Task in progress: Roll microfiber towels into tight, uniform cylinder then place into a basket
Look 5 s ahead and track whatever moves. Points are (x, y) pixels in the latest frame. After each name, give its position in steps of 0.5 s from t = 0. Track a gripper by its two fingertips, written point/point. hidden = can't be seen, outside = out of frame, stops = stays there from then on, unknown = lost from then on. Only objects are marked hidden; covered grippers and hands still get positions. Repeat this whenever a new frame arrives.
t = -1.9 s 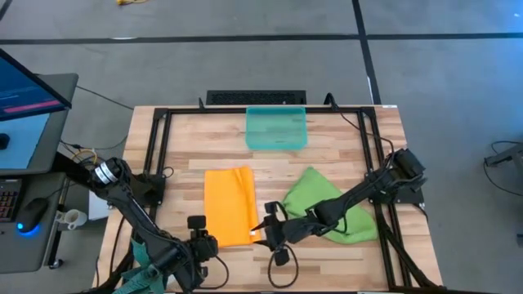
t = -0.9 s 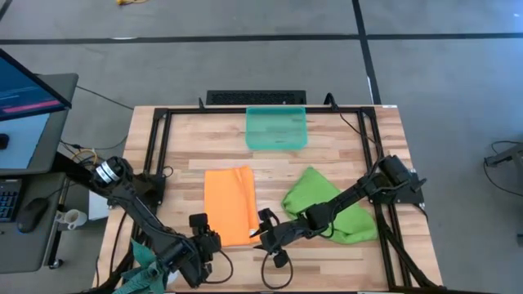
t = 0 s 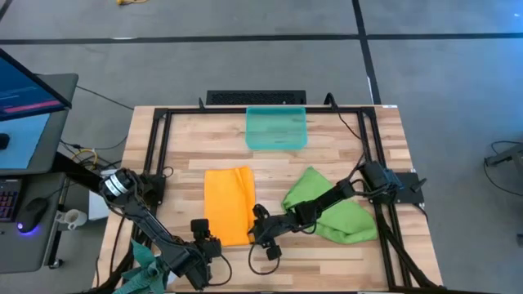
orange microfiber towel: (230, 207) (230, 207) (230, 207) (235, 214) (240, 224) (243, 222) (246, 218) (248, 216) stops
robot's left gripper: (211, 237)/(212, 248) (209, 237)/(210, 246) (211, 243)/(211, 243) (211, 246)/(211, 246) (211, 256)/(211, 256) (213, 235)/(213, 235) (215, 216)/(215, 216) (219, 215)/(219, 215) (215, 214)/(217, 222) (216, 221)/(218, 229) (223, 226)/(225, 235)
robot's right gripper: (251, 244)/(248, 234) (251, 243)/(249, 234) (249, 238)/(249, 238) (253, 246)/(253, 246) (259, 263)/(259, 263) (260, 236)/(260, 236) (261, 214)/(261, 214) (262, 206)/(262, 206) (263, 205)/(263, 205) (264, 205)/(267, 197) (278, 211)/(278, 198)

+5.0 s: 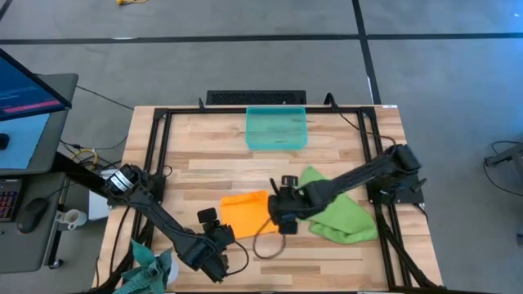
orange microfiber towel: (250, 214) (250, 214) (250, 214) (250, 214) (250, 214) (250, 214) (251, 219) (253, 223) (253, 227) stops
robot's left gripper: (223, 226)/(225, 235) (234, 235)/(234, 243) (231, 235)/(231, 242) (228, 232)/(228, 240) (228, 231)/(228, 239) (228, 230)/(229, 237) (226, 228)/(227, 235) (227, 236)/(227, 236) (225, 249)/(225, 249) (226, 248)/(226, 248) (226, 259)/(226, 259)
robot's right gripper: (278, 211)/(278, 198) (284, 238)/(281, 225) (278, 245)/(274, 233) (273, 232)/(270, 221) (273, 230)/(271, 219) (273, 229)/(271, 218) (274, 230)/(272, 219) (275, 233)/(275, 233) (279, 252)/(279, 251) (277, 243)/(277, 243) (277, 240)/(277, 240)

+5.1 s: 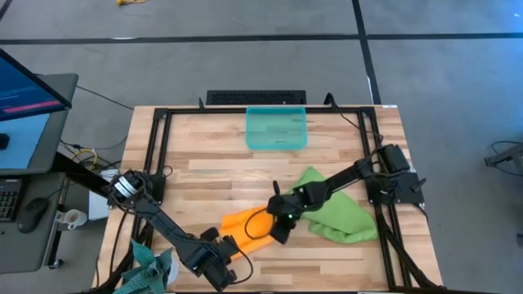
orange microfiber towel: (249, 230) (249, 228) (249, 225) (249, 222) (249, 220) (251, 217) (253, 212) (255, 208) stops
green microfiber towel: (329, 209) (330, 209) (332, 208) (333, 208) (333, 208) (333, 208) (333, 208) (333, 208) (333, 208) (332, 205) (316, 208)
robot's left gripper: (227, 257)/(227, 257) (228, 255)/(228, 255) (226, 255)/(227, 260) (250, 258)/(250, 262) (250, 256)/(250, 259) (243, 242)/(243, 244) (240, 228)/(240, 231) (235, 218)/(236, 220) (233, 221)/(233, 223) stops
robot's right gripper: (276, 237)/(276, 237) (275, 226)/(275, 226) (277, 226)/(277, 225) (276, 225)/(276, 225) (275, 225)/(275, 225) (277, 225)/(277, 225) (279, 225)/(279, 225) (281, 228)/(281, 228) (279, 231)/(283, 226) (284, 224)/(287, 216) (291, 230)/(290, 220)

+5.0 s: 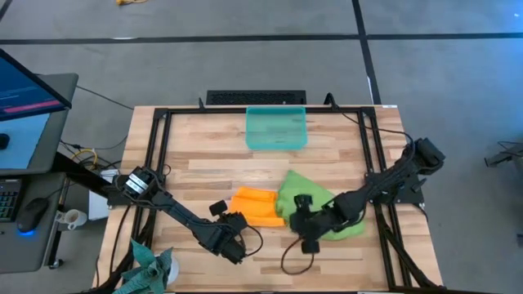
green microfiber towel: (316, 208) (324, 200) (332, 192) (334, 188) stops
robot's left gripper: (233, 222)/(234, 224) (233, 222)/(234, 224) (233, 222)/(234, 224) (233, 222)/(234, 224) (233, 222)/(234, 224) (233, 222)/(234, 224) (233, 222)/(234, 224) (236, 223)/(237, 225) (233, 226)/(234, 228) (249, 230)/(249, 232) (256, 223)/(257, 225)
robot's right gripper: (291, 230)/(290, 220) (300, 213)/(302, 206) (321, 191)/(322, 188) (324, 172)/(325, 171) (300, 211)/(300, 210) (278, 224)/(278, 224) stops

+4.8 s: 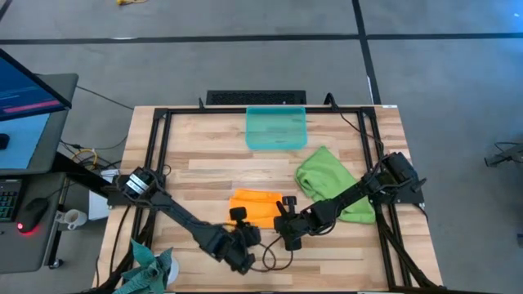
robot's left gripper: (258, 227)/(258, 229) (253, 222)/(254, 224) (251, 223)/(252, 225) (252, 224)/(252, 226) (252, 225)/(252, 227) (252, 225)/(253, 227) (252, 224)/(253, 226) (249, 219)/(249, 221) (244, 231)/(244, 235) (242, 220)/(242, 231) (238, 213)/(238, 223)
robot's right gripper: (280, 223)/(280, 223) (280, 223)/(280, 223) (281, 228)/(280, 221) (292, 233)/(291, 226) (283, 235)/(281, 228) (279, 231)/(275, 220) (281, 226)/(280, 219) (281, 227)/(281, 226) stops

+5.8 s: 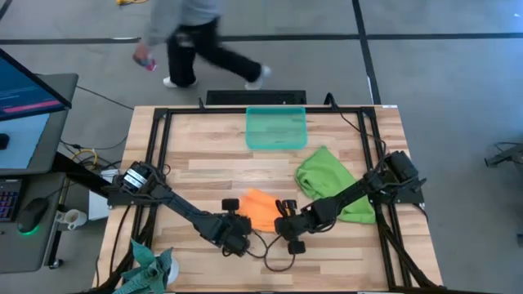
orange microfiber towel: (262, 212) (269, 246) (271, 251) (272, 250) (274, 250) (275, 249) (276, 248) (278, 248) stops
robot's left gripper: (235, 225)/(235, 226) (238, 266)/(238, 267) (243, 270)/(243, 270) (246, 263)/(246, 264) (247, 258)/(247, 259) (239, 251)/(241, 256) (245, 275)/(243, 281) (255, 271)/(253, 275) (258, 251)/(258, 254) (260, 255)/(260, 259) (264, 243)/(263, 247)
robot's right gripper: (284, 234)/(284, 233) (292, 262)/(292, 261) (298, 266)/(298, 266) (300, 263)/(300, 263) stops

